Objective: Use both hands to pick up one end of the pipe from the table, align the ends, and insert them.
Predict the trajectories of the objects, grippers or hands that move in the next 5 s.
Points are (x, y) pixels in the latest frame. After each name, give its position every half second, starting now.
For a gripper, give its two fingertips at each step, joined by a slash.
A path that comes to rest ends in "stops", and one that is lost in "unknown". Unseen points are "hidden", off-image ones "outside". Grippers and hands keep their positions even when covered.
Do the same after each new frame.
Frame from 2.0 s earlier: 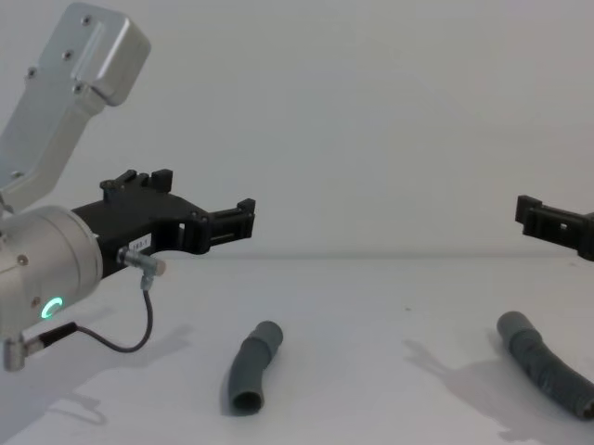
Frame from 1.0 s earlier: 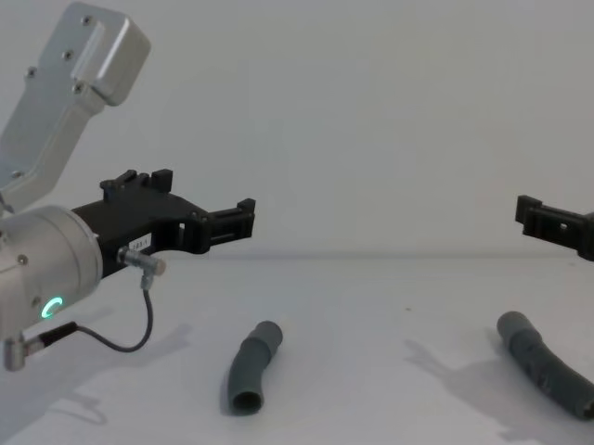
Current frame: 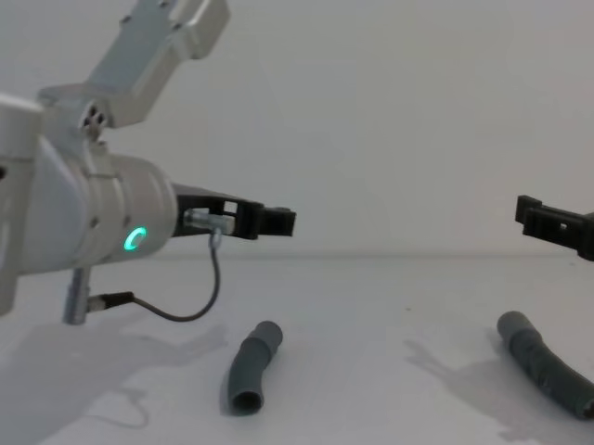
gray pipe with white connector: (254, 360) (254, 360) (254, 360) (254, 360) (254, 360) (254, 360) (258, 361) (272, 361) (263, 340) (262, 274) (263, 230)
robot's left gripper: (199, 195)/(281, 217) (198, 239)/(285, 263) (184, 277)/(273, 303) (191, 297)/(279, 322) (206, 311)/(293, 333) (216, 331)/(303, 351) (233, 346)/(296, 360) (254, 367)/(283, 373) (246, 354)/(273, 361) (250, 271)/(274, 281) (256, 228)/(277, 241)

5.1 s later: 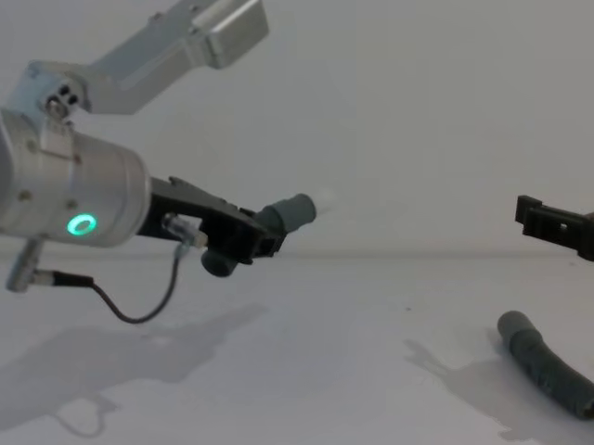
gray pipe with white connector: (264, 223) (255, 213) (236, 212) (211, 219) (199, 229) (197, 237) stops
robot's left gripper: (256, 223)/(277, 237) (253, 211)/(268, 227) (233, 208)/(240, 225) (205, 217)/(204, 233) (197, 231)/(195, 247) (195, 236)/(194, 252) stops
robot's right gripper: (520, 204)/outside (520, 204)/outside (520, 204)/outside (520, 204)/outside (520, 204)/outside (517, 197)/outside (522, 208)/outside (523, 259)/outside (501, 299)/outside (496, 319)/(587, 305) (506, 338)/(592, 325)

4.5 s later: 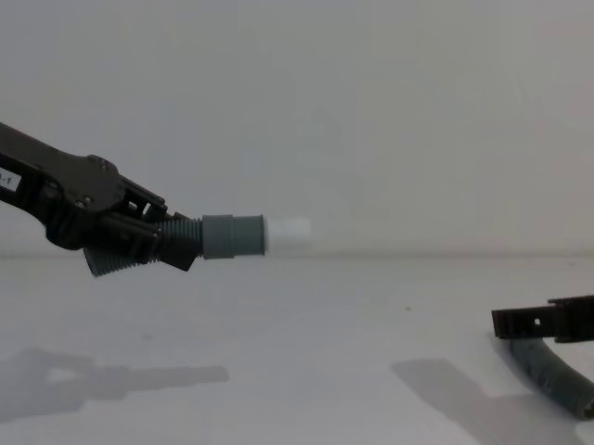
gray pipe with wide socket: (545, 367) (545, 367) (545, 367) (545, 367) (545, 367) (552, 364) (550, 343) (535, 289) (516, 230) (495, 176) (489, 155)
robot's right gripper: (496, 319)/(587, 305) (506, 338)/(592, 325) (512, 353)/outside (507, 363)/(587, 348) (516, 372)/(579, 357) (535, 369)/(563, 362) (533, 350)/(552, 345) (518, 295)/(535, 288) (500, 238)/(516, 227) (486, 194)/(498, 178) (482, 172)/(490, 150)

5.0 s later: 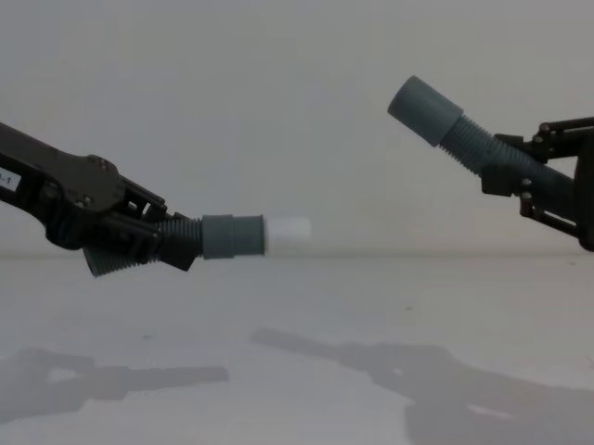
gray pipe with wide socket: (489, 155) (484, 174) (479, 193) (473, 212) (464, 194) (456, 201) (440, 218) (422, 229) (414, 232) (412, 235) (407, 237)
robot's right gripper: (482, 172)/(490, 150) (494, 179)/(495, 150) (512, 221)/(505, 187) (488, 232)/(480, 201) (473, 212)/(466, 182) (467, 220)/(460, 190) (450, 237)/(443, 209) (431, 245)/(425, 218) (424, 249)/(418, 221) (422, 252)/(416, 225) (417, 254)/(411, 227)

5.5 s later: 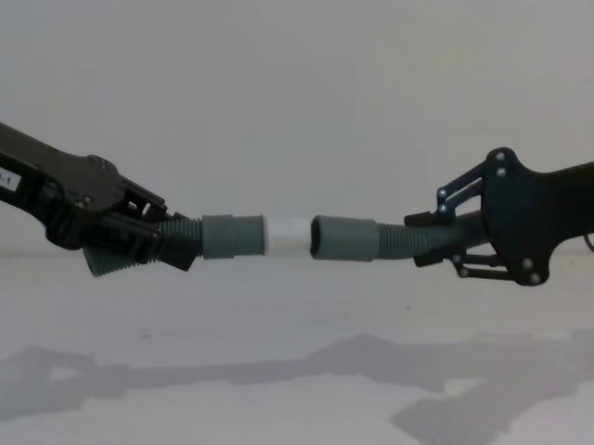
gray pipe with wide socket: (402, 239) (396, 236) (394, 232) (392, 227) (391, 223) (394, 223) (399, 225) (404, 227) (402, 228) (400, 229) (396, 232)
robot's right gripper: (412, 255)/(406, 229) (406, 252)/(400, 226) (400, 248)/(394, 222) (395, 242)/(389, 215) (396, 236)/(391, 211) (399, 237)/(394, 212) (406, 238)/(400, 213) (413, 243)/(407, 218) (415, 248)/(409, 222) (411, 248)/(405, 222) (405, 245)/(398, 219)

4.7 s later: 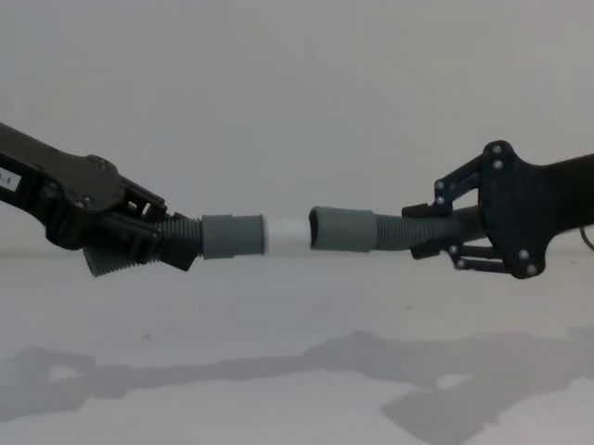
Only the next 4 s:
gray pipe with wide socket: (399, 230) (394, 234) (389, 238) (388, 243) (389, 248) (390, 254) (384, 248) (376, 239) (374, 236)
robot's right gripper: (409, 247)/(402, 221) (402, 245)/(395, 219) (398, 249)/(392, 223) (398, 255)/(392, 229) (398, 262)/(391, 236) (401, 271)/(394, 245) (397, 265)/(390, 239) (388, 254)/(381, 228) (386, 250)/(378, 224)

